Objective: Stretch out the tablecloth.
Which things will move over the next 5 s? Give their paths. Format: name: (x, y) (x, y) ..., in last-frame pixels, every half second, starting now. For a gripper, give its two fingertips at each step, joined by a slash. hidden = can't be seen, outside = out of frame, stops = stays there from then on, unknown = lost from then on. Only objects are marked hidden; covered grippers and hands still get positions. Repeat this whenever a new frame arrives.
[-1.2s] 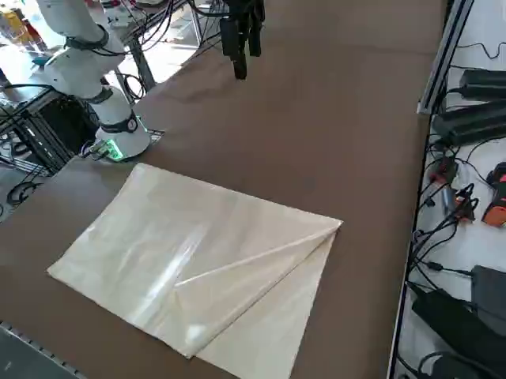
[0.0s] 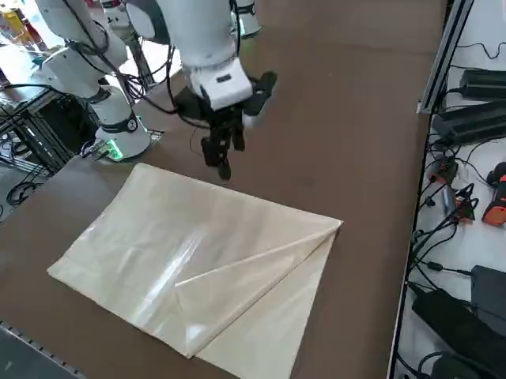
gripper: (226, 177)/(240, 149) (218, 232)/(225, 204) (222, 256)/(219, 233) (214, 273)/(208, 250) (208, 285)/(203, 262) (207, 294)/(201, 271) (211, 291)/(208, 281) (212, 288)/(212, 288) (227, 276)/(227, 275) (248, 243)/(248, 242) (274, 211)/(274, 211)

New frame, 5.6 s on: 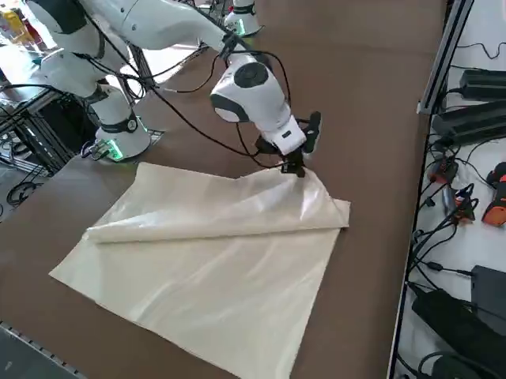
glossy cream tablecloth: (215, 255) (217, 252) (219, 249) (220, 246) (222, 242) (224, 239) (225, 237) (226, 236) (227, 235) (228, 233) (230, 232)
gripper: (301, 174)/(301, 173) (318, 158)/(318, 158) (328, 153)/(329, 153) (335, 155)/(335, 154) (343, 142)/(344, 142) (349, 138)/(349, 138) (350, 134)/(351, 134) (354, 125)/(354, 125) (355, 121)/(356, 121) (359, 118)/(360, 118) (362, 126)/(363, 125)

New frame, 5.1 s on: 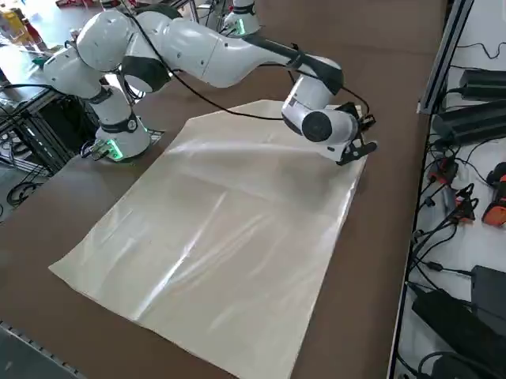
gripper: (363, 129)/(363, 129) (361, 134)/(366, 132) (351, 136)/(374, 125) (352, 137)/(374, 120) (336, 133)/(353, 112) (312, 129)/(320, 108) (288, 123)/(290, 105) (277, 114)/(274, 98) (270, 114)/(265, 101) (260, 107)/(252, 95) (248, 110)/(239, 99)

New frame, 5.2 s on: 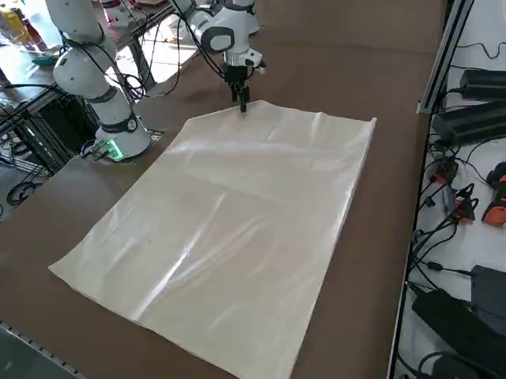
gripper: (244, 111)/(235, 101) (242, 115)/(232, 105) (241, 116)/(235, 110) (240, 115)/(237, 111) (240, 113)/(240, 113) (244, 118)/(244, 117) (250, 123)/(250, 122) (254, 126)/(254, 125) (256, 128)/(255, 126) (259, 129)/(258, 126) (263, 131)/(262, 126)

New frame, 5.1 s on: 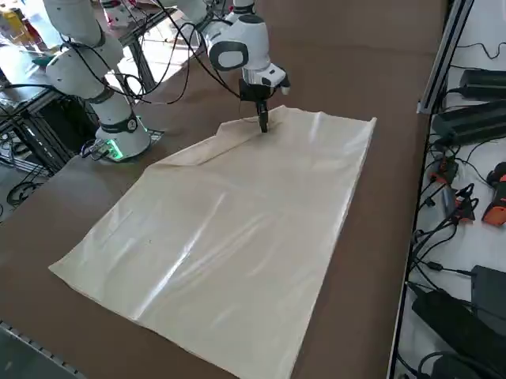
gripper: (264, 131)/(263, 126) (264, 133)/(262, 125) (256, 121)/(256, 109) (247, 110)/(253, 100) (236, 114)/(246, 105) (229, 120)/(240, 112) (228, 124)/(239, 116) (231, 126)/(241, 117) (238, 126)/(248, 116) (241, 128)/(250, 118) (255, 115)/(262, 105)

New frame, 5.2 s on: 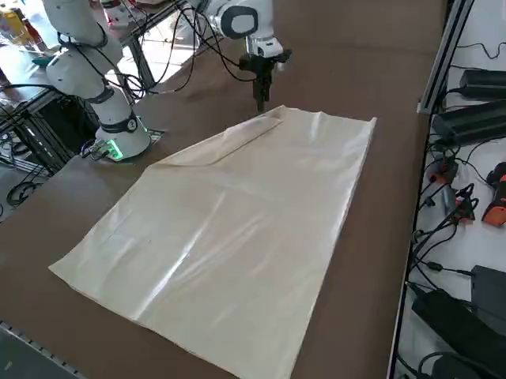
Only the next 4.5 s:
gripper: (261, 111)/(267, 102) (264, 120)/(268, 112) (264, 124)/(268, 116) (266, 130)/(269, 123) (267, 131)/(270, 125) (269, 130)/(270, 129) (269, 126)/(270, 126) (266, 116)/(266, 116) (258, 117)/(258, 117) (250, 114)/(251, 113)

